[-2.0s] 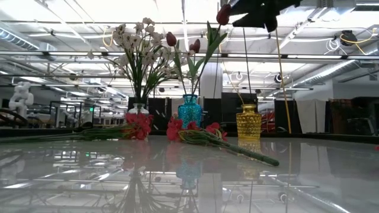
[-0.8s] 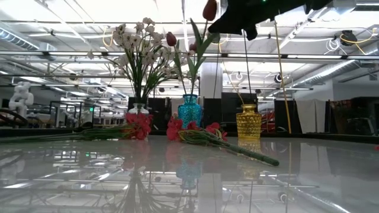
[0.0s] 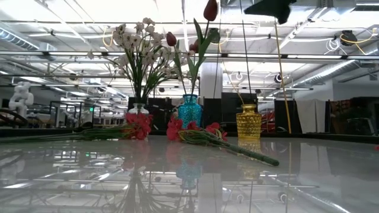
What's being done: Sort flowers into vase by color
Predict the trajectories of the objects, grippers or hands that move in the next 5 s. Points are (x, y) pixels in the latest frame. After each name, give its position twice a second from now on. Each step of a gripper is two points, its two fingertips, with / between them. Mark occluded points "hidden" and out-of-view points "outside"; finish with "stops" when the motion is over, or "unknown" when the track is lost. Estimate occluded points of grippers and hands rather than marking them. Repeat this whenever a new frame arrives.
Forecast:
red flower bunch: (92, 132) (92, 132) (92, 132) (92, 132) (92, 132) (91, 132) (90, 128) hidden hidden hidden (168, 1)
robot's left gripper: outside (104, 45)/(106, 34) (80, 100)/(87, 102) (74, 122)/(83, 124) (74, 131)/(81, 134) (73, 135)/(78, 137) (67, 138)/(67, 138) (47, 60)/(46, 59) outside outside outside
robot's right gripper: outside/(242, 14) outside/(269, 15) (273, 5)/(270, 19) (273, 4)/(270, 18) (271, 0)/(268, 15) outside/(267, 13) outside/(268, 13) outside/(268, 14) outside outside outside

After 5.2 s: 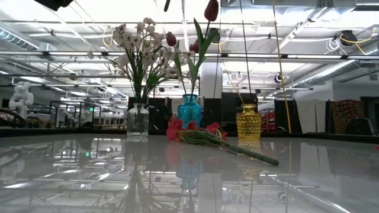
red flower bunch: (168, 1) (180, 2) (211, 5) (242, 9) (253, 8) (240, 9) (243, 7) (274, 0) (276, 1) (278, 1) (268, 1)

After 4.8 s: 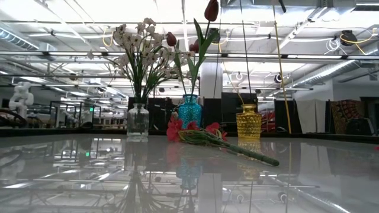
red flower bunch: (281, 1) (252, 3) (235, 17) (224, 32) (224, 37) (224, 43) (223, 50) (223, 59) (223, 63) stops
robot's right gripper: outside outside (231, 7)/(231, 7) (222, 31)/(222, 31) (222, 37)/(222, 37) (224, 39)/(224, 39) (219, 53)/(219, 53) (219, 61)/(219, 61) (220, 65)/(220, 66) (221, 70)/(223, 71) (220, 67)/(221, 68)

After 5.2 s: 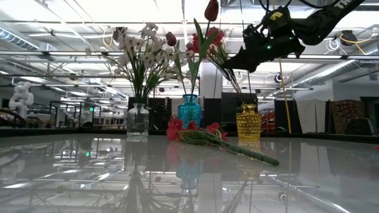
robot's left gripper: outside outside outside outside (153, 8)/outside (110, 27)/(107, 13) (105, 39)/(103, 25) (126, 77)/(128, 70) (127, 79)/(130, 73) (125, 71)/(126, 63) outside
robot's right gripper: (221, 65)/(222, 66) (223, 69)/(224, 71) (228, 61)/(229, 66) (247, 44)/(250, 50) (264, 18)/(263, 32) (254, 41)/(258, 56) (223, 99)/(234, 111) (204, 126)/(218, 132) (202, 140)/(211, 141) (206, 135)/(207, 135) (221, 10)/(221, 10)

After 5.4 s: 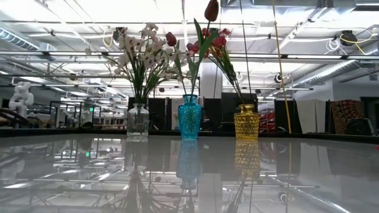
red flower bunch: hidden hidden hidden hidden hidden hidden hidden (132, 1) (137, 2) (143, 3) hidden

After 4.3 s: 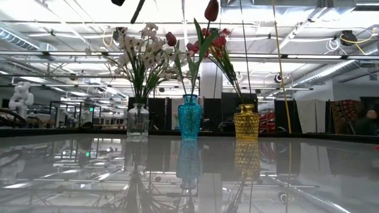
red flower bunch: (141, 3) (143, 3) hidden (258, 5) (259, 18) (253, 38) (253, 45) (250, 47) (244, 57) (244, 64) (244, 70)
robot's right gripper: outside outside outside outside (252, 25)/(252, 25) (249, 46)/(249, 46) (248, 52)/(248, 52) (245, 50)/(245, 50) (238, 62)/(239, 62) (237, 72)/(238, 72) (237, 81)/(239, 82)

